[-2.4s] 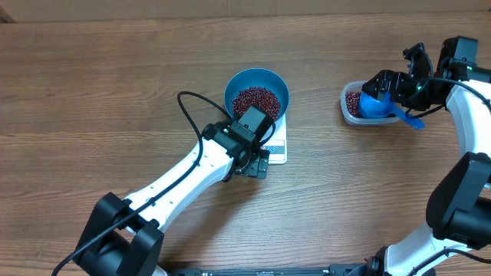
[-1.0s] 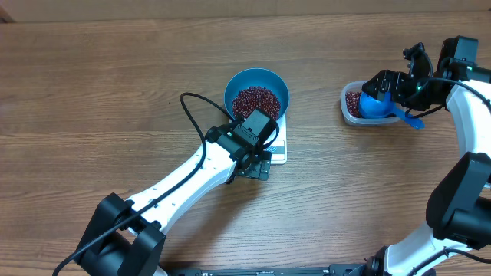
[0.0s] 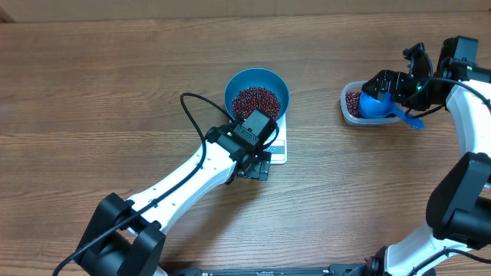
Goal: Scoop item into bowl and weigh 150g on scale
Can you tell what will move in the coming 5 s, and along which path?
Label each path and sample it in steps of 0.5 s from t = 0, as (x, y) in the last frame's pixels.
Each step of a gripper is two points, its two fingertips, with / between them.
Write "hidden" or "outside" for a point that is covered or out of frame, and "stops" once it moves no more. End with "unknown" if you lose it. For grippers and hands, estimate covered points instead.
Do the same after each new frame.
robot's right gripper: (364, 89)/(392, 96) (365, 88)/(393, 94) (380, 69)/(418, 67) (387, 73)/(432, 65) (347, 81)/(390, 63) (348, 122)/(389, 112) (345, 148)/(384, 140) (347, 157)/(386, 151) stops

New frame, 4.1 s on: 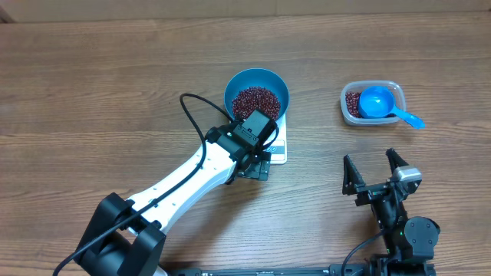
robot's left gripper: (222, 162)/(259, 168) (222, 162)/(259, 168) (222, 162)/(259, 168) (222, 162)/(259, 168) (212, 128)/(253, 131) (166, 121)/(210, 116) (165, 135)/(201, 130) (156, 150)/(190, 146) (150, 162)/(185, 158) (142, 162)/(182, 162) (136, 161)/(178, 162)

